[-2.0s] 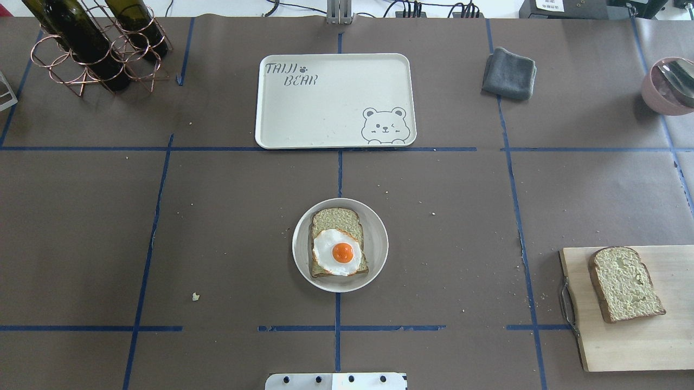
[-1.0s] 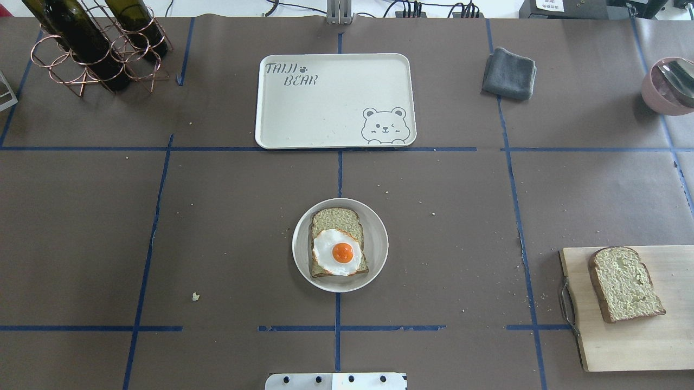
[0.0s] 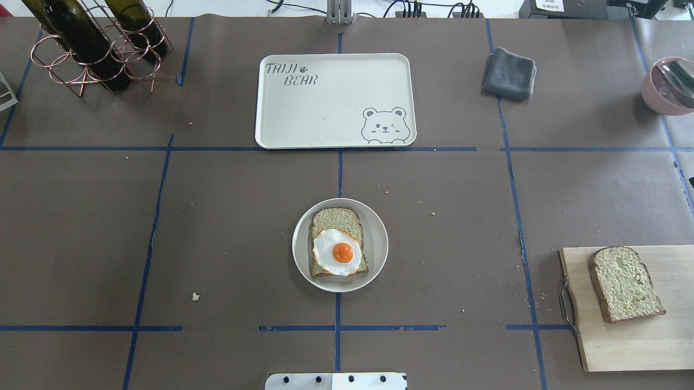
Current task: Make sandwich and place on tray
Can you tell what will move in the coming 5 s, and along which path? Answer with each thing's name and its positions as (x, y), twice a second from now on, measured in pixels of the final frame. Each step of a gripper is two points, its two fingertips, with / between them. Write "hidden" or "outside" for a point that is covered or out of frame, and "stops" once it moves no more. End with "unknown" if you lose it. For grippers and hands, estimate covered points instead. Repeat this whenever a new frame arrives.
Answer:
plain bread slice: (626, 284) (626, 284) (626, 284) (626, 284) (626, 284) (626, 284) (625, 284) (621, 284) (618, 283) (573, 247) (448, 214)
robot's right gripper: (693, 184)/outside (653, 236)/(687, 231) (643, 268)/(671, 266) (639, 276)/(663, 274) (640, 278)/(663, 276) (637, 279)/(659, 278) (640, 279)/(650, 278) (640, 278)/(644, 278) (642, 276)/(644, 276) (595, 229)/(597, 230) (458, 204)/(460, 205)

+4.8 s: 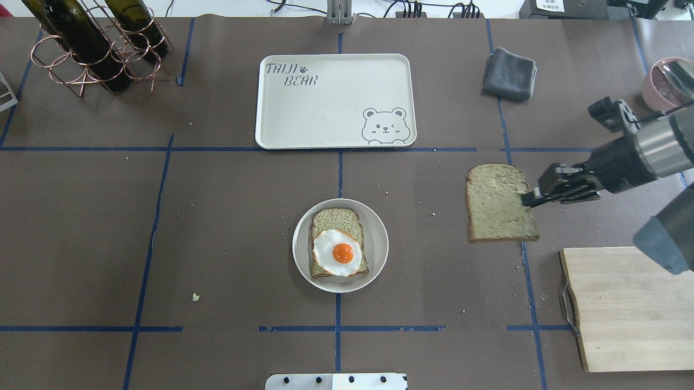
plain bread slice: (500, 204) (392, 225) (336, 239) stops
robot's left gripper: outside outside outside outside outside outside (138, 205)/(168, 200) (255, 249)/(282, 242) (286, 255)/(300, 251) (294, 260)/(304, 257) (299, 260)/(304, 259)
robot's right gripper: (526, 203)/(528, 204) (399, 225)/(401, 226) (357, 240)/(359, 240) (358, 240)/(361, 241) (359, 241)/(363, 242) (355, 218)/(387, 227) (426, 145)/(462, 163) (468, 139)/(503, 156) stops

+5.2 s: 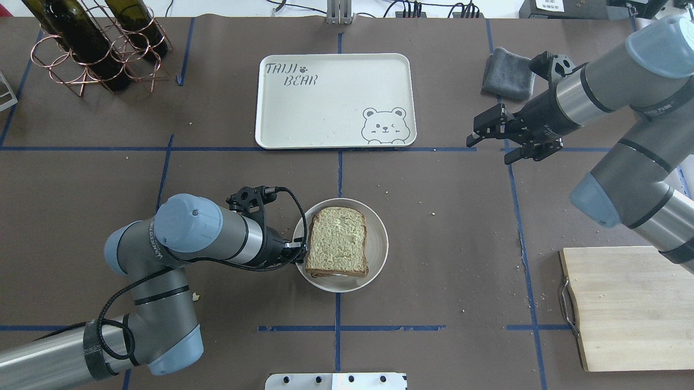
plain bread slice: (337, 241) (343, 229) (349, 218) (354, 181) (361, 120) (359, 100) (355, 92) stops
round white plate: (339, 245) (345, 234) (350, 224) (354, 187) (360, 126) (358, 107) (354, 98) stops
bread slice with egg topping: (338, 243) (343, 233) (347, 223) (352, 188) (358, 126) (356, 107) (353, 99) stops
fried egg: hidden hidden (350, 229) (356, 193) (363, 130) (362, 110) (358, 101) stops
robot's left gripper: (301, 260)/(306, 259) (306, 259)/(308, 258) (313, 252)/(315, 251) (323, 220)/(325, 218) (343, 157)/(344, 155) (336, 128)/(337, 126) (335, 127)/(336, 124) (331, 132)/(339, 117) (288, 156)/(298, 143) (163, 184)/(178, 179) outside
robot's right gripper: (468, 144)/(503, 160) (468, 144)/(503, 160) (468, 144)/(503, 160) (468, 143)/(503, 159) (468, 143)/(503, 159) (468, 143)/(503, 158) (469, 144)/(504, 159) (470, 145)/(505, 161) (485, 131)/(520, 148) (578, 123)/(612, 135) (689, 127)/outside

